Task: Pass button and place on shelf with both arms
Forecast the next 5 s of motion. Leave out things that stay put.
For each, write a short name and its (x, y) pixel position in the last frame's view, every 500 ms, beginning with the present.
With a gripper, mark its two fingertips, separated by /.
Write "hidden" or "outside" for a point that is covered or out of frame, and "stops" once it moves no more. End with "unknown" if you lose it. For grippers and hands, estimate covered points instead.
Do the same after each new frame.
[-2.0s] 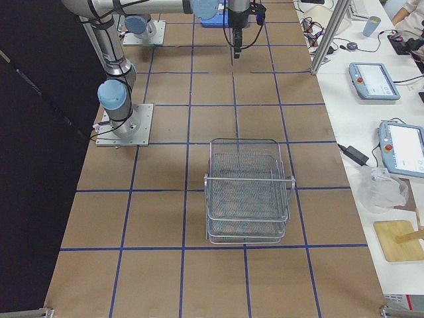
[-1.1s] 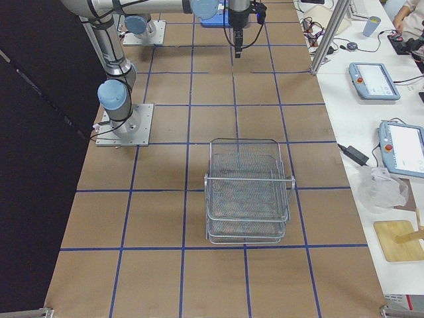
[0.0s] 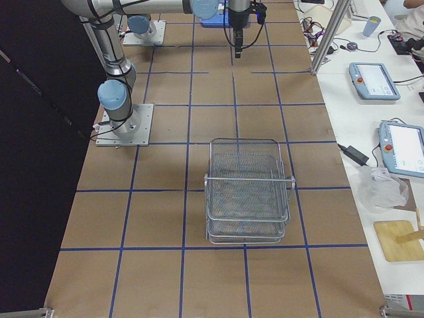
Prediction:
robot's left gripper: outside outside outside outside (228, 4)/(240, 4) (229, 9)/(241, 9) (229, 13)/(241, 12) (228, 15)/(240, 14) (228, 16)/(240, 15) (229, 17)/(238, 17) (230, 18)/(236, 17)

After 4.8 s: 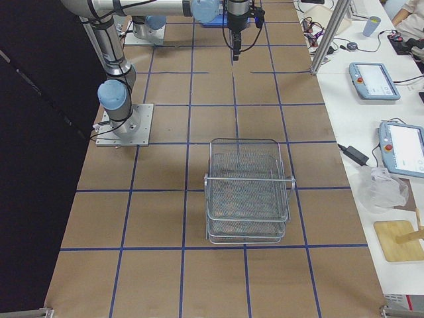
robot's left gripper: (231, 18)/(236, 18) (231, 15)/(236, 15) (235, 12)/(241, 11) (237, 14)/(244, 14) (236, 24)/(244, 24) (238, 34)/(245, 34) (235, 37)/(243, 37) (233, 38)/(241, 39) stops
robot's right gripper: (235, 47)/(236, 60) (235, 47)/(236, 60) (237, 47)/(238, 60) (237, 44)/(239, 57) (233, 36)/(240, 49) (227, 32)/(242, 43) (220, 40)/(239, 45) stops

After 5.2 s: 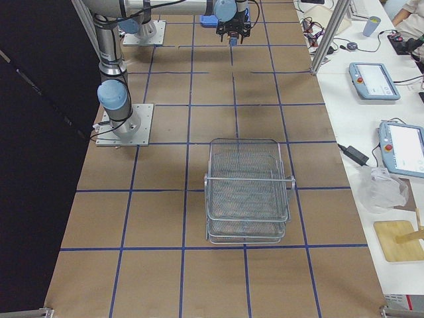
red push button with blue base: (233, 39) (233, 38) (234, 37) (234, 36) (234, 36) (239, 49) (247, 69) (253, 91) (249, 121) (246, 150) (245, 160)
robot's left gripper: (230, 39)/(238, 40) (230, 38)/(238, 38) (230, 38)/(238, 38) (230, 38)/(238, 38) (228, 34)/(242, 35) (233, 29)/(247, 29) (242, 19)/(255, 17) outside/(245, 3) outside outside outside
robot's right gripper: (222, 41)/(240, 43) (224, 42)/(241, 44) (229, 43)/(237, 44) (230, 42)/(238, 42) (230, 42)/(238, 42) (232, 45)/(240, 45) (243, 63)/(252, 63) (247, 96)/(257, 97) (238, 140)/(248, 142) (239, 161)/(250, 163) (238, 163)/(251, 166)

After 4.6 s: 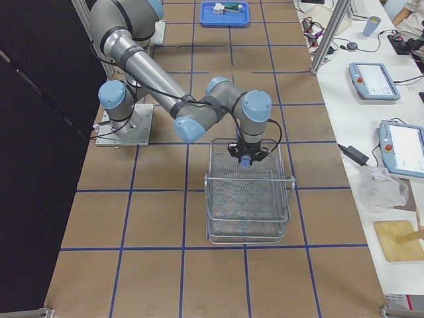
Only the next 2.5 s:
robot's right gripper: (240, 163)/(250, 165) (236, 161)/(253, 165) (237, 131)/(257, 138) (240, 72)/(258, 80) (233, 45)/(243, 56) (234, 43)/(236, 57)

